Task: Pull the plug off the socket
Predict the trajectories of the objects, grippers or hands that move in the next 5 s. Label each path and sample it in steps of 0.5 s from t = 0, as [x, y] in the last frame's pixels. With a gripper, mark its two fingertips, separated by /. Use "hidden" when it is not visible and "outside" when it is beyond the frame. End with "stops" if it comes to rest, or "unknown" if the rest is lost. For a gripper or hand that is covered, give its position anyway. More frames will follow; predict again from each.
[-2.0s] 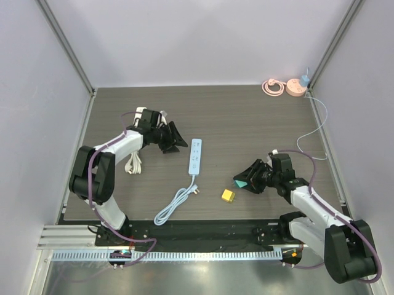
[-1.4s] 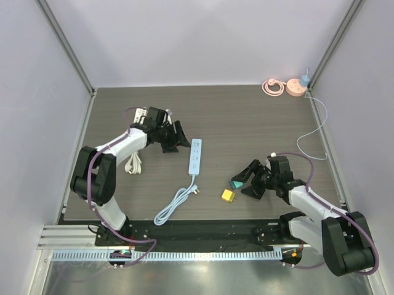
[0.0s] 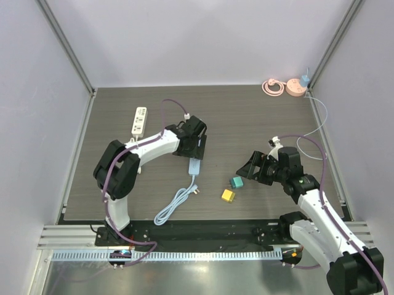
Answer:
light blue power strip: [195, 157] [195, 157] [195, 153] [182, 128] [170, 119] stops
robot's left gripper: [183, 155]/[199, 157] [188, 156]/[205, 159] [192, 161]/[200, 163] [180, 135]/[188, 137] [163, 119]/[171, 122] [159, 116]/[176, 118] [179, 123]/[198, 125] [190, 132]/[207, 133] [190, 131]/[207, 131] stops
robot's right gripper: [237, 172]/[251, 176] [236, 173]/[249, 176] [237, 172]/[250, 176] [238, 173]/[251, 177] [237, 174]/[251, 178] [237, 174]/[251, 179] [248, 139]/[266, 146] [282, 94]/[296, 106] [280, 88]/[288, 98] [278, 89]/[282, 94] [278, 93]/[278, 93]

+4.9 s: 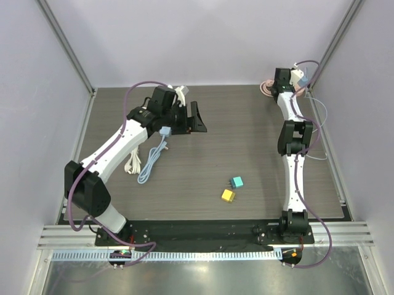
round pink socket: [295, 87] [295, 88] [292, 94] hidden [292, 96] [291, 95] [272, 105] [233, 130] [217, 144] [213, 150] [213, 151]
light blue charger plug with white cable: [303, 81] [302, 82] [298, 86] hidden [299, 87] [297, 87] hidden [223, 127] [217, 133] [212, 139] hidden
robot's left gripper: [191, 132]/[206, 130] [191, 132]/[205, 130] [192, 132]/[206, 129] [193, 132]/[207, 129] [193, 132]/[207, 130] [193, 132]/[206, 130] [192, 132]/[206, 130] [193, 136]/[207, 133] [194, 146]/[204, 144] [204, 146]/[204, 146] [206, 148]/[206, 148]
robot's right gripper: [278, 93]/[278, 93] [276, 96]/[276, 96] [273, 114]/[274, 115] [272, 103]/[284, 109] [272, 105]/[281, 109] [274, 106]/[275, 107] [256, 117]/[258, 117] [228, 151]/[230, 151] [215, 156]/[226, 156] [212, 139]/[229, 138] [207, 139]/[222, 137]

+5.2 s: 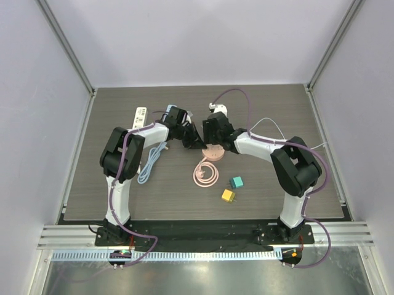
light blue charger plug with white cable: hidden hidden hidden hidden hidden hidden [256, 170] [253, 202] stops
robot's left gripper: [206, 148]/[206, 148] [206, 149]/[206, 149] [206, 150]/[206, 150] [206, 152]/[206, 152] [200, 154]/[200, 154] [195, 144]/[195, 144] [197, 143]/[197, 143] [198, 143]/[198, 143] [198, 141]/[198, 141] [197, 139]/[197, 139] [198, 137]/[198, 137]
robot's right gripper: [205, 138]/[218, 136] [207, 139]/[217, 138] [209, 142]/[219, 142] [213, 141]/[223, 141] [200, 135]/[210, 134] [242, 119]/[253, 122] [252, 170]/[262, 173] [246, 198]/[256, 202] [243, 169]/[264, 177] [217, 154]/[233, 157] [209, 156]/[218, 158]

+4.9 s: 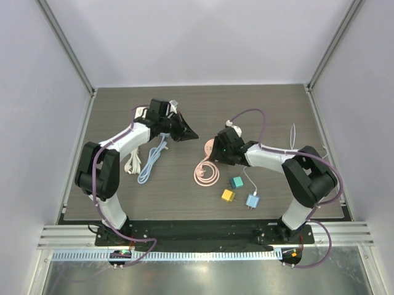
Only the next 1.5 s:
round pink socket: [215, 149] [202, 130] [196, 123] [193, 120]
robot's left gripper: [198, 137]/[198, 137] [194, 136]/[194, 136] [187, 129]/[187, 129] [185, 132]/[191, 129]
robot's right gripper: [211, 158]/[222, 161] [197, 138]/[206, 142] [188, 126]/[200, 130] [200, 130]/[219, 133]

